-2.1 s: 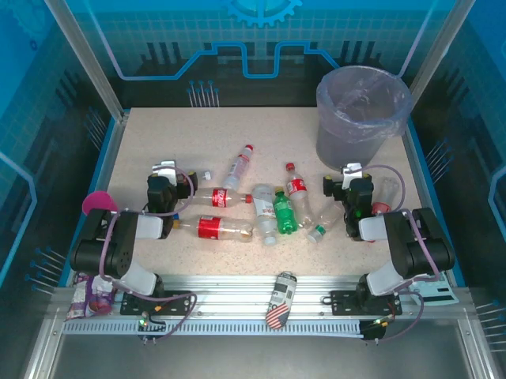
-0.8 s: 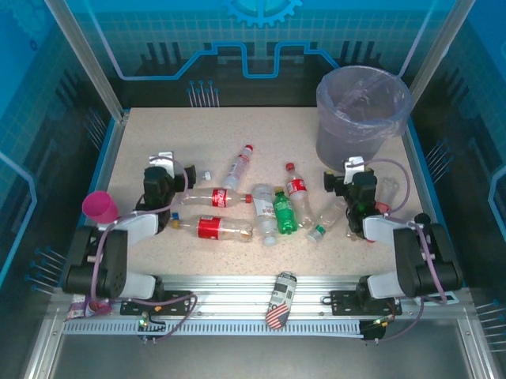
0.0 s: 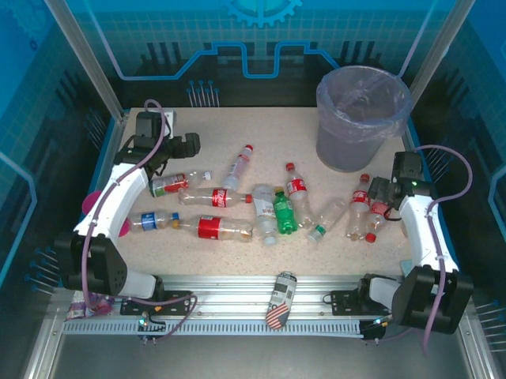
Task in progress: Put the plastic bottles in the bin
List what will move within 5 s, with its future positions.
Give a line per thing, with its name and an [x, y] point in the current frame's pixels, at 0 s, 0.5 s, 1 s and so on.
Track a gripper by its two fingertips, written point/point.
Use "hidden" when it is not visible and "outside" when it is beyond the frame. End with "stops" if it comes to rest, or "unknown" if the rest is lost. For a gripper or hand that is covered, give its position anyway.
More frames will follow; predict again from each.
clear bottle with red label and cap: [381, 208] [381, 208] [381, 206] [383, 199] [404, 177] [409, 107] [389, 93] [373, 86] [366, 102] [360, 116] [358, 125]
robot's left gripper: [165, 143]/[194, 141] [167, 150]/[195, 148] [167, 149]/[195, 147] [168, 150]/[196, 148] [171, 150]/[198, 148] [172, 151]/[199, 149] [177, 153]/[204, 151] [178, 153]/[205, 152] [183, 154]/[211, 155] stops
robot's right gripper: [377, 192]/[402, 201] [378, 202]/[396, 210] [370, 203]/[388, 212] [376, 196]/[391, 203] [399, 173]/[415, 182] [397, 107]/[415, 113] [379, 67]/[394, 71] [363, 79]/[376, 81] [354, 101]/[370, 103] [352, 94]/[374, 97] [372, 75]/[396, 78]

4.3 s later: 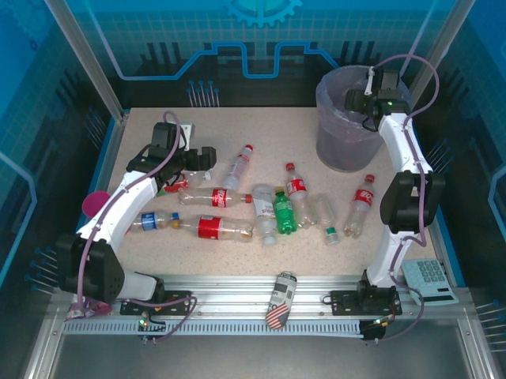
clear bottle with red label and cap: [361, 112] [359, 121] [356, 131] [353, 140] stops
Coca-Cola bottle with red cap: [361, 208] [360, 207] [360, 207] [360, 207] [360, 207] [362, 207] [371, 194] [376, 154] [373, 89] [367, 81] [360, 94]
robot's right gripper: [351, 99]/[372, 102] [360, 79]/[384, 82] [370, 132]/[391, 136] [357, 194]/[376, 201] [355, 190]/[374, 199] [358, 189]/[373, 197] [372, 180]/[386, 187] [375, 129]/[392, 131] [370, 63]/[386, 65] [367, 60]/[381, 60] [355, 90]/[369, 90]

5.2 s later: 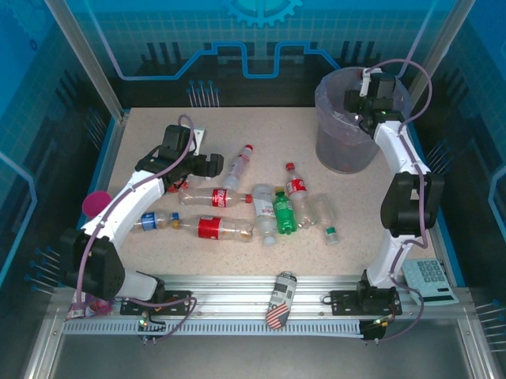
Coca-Cola bottle with red cap: [357, 101] [352, 110] [349, 116] [349, 116] [349, 116] [349, 116] [349, 116] [349, 116] [349, 116] [349, 116] hidden
clear bottle with green neck label: [326, 218] [326, 218] [326, 218] [326, 218] [326, 218] [326, 218] [330, 218] [329, 210] [324, 194] [323, 134] [347, 102]
robot's left gripper: [190, 158]/[218, 162] [191, 159]/[218, 163] [192, 161]/[219, 165] [193, 163]/[220, 167] [193, 165]/[220, 170] stops
robot's right gripper: [350, 96]/[366, 97] [345, 98]/[368, 98] [349, 84]/[379, 84] [344, 101]/[377, 99] [328, 198]/[353, 196] [316, 216]/[337, 216] [320, 218]/[341, 219] [323, 217]/[340, 218] [317, 204]/[332, 203] [312, 138]/[327, 134] [351, 74]/[368, 75]

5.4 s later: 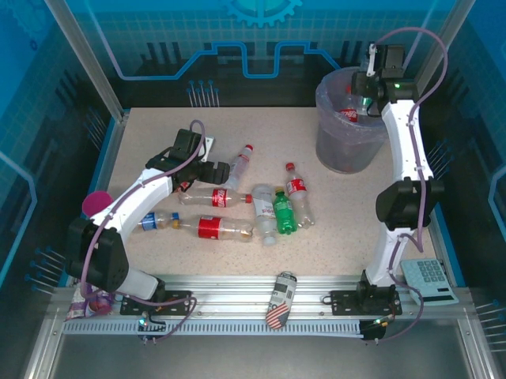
clear bottle with green neck label: [365, 87] [369, 104] hidden hidden hidden hidden hidden hidden hidden hidden hidden
Coca-Cola bottle with red cap: [299, 197] [299, 197] [299, 197] [299, 197] [299, 197] [299, 197] [299, 197] [299, 197] [299, 197] [303, 171] [308, 129]
robot's right gripper: [358, 83]/[375, 83] [359, 106]/[374, 106] [356, 107]/[379, 105] [356, 99]/[381, 97] [342, 88]/[375, 84] [294, 146]/[321, 136] [282, 185]/[303, 179] [286, 184]/[307, 180] [288, 188]/[304, 186] [291, 183]/[306, 181] [277, 142]/[292, 138]

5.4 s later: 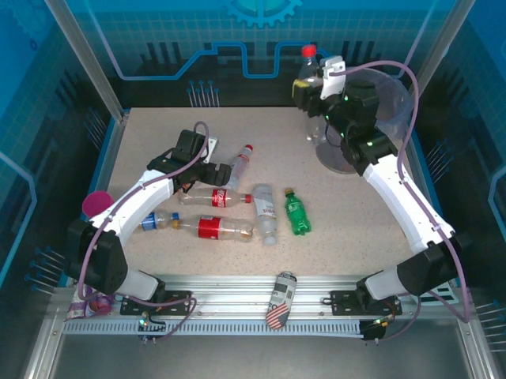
Coca-Cola bottle with red cap: [312, 96] [325, 95] [338, 95] [344, 97] [342, 103] stops
small green bottle: [296, 212] [298, 212] [300, 211] [302, 211] [303, 211] [302, 211] [302, 211] [302, 211] [303, 209] [304, 208] [327, 159]
robot's right gripper: [298, 83]/[316, 77] [337, 44]/[357, 43] [337, 75]/[354, 76] [337, 92]/[352, 94] [329, 98]/[354, 102] [338, 80]/[365, 84] [305, 108]/[333, 101] [299, 185]/[322, 178] [291, 218]/[314, 211] [296, 216]/[311, 212] [293, 167]/[308, 162]

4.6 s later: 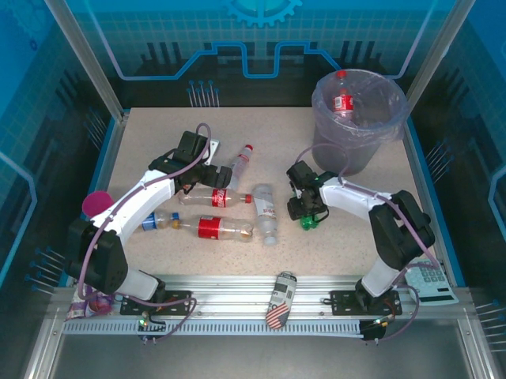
small green bottle: [304, 208] [333, 147] [361, 85] [362, 97] [363, 108] [363, 120] [361, 128] hidden [361, 128] stops
robot's right gripper: [296, 214]/[311, 209] [300, 148]/[315, 144] [356, 85]/[375, 82] [357, 95]/[372, 92] [358, 110]/[376, 109] [353, 112]/[379, 110] [357, 94]/[386, 92] [324, 98]/[354, 90] [272, 177]/[292, 167] [258, 213]/[278, 206] [255, 219]/[275, 212]

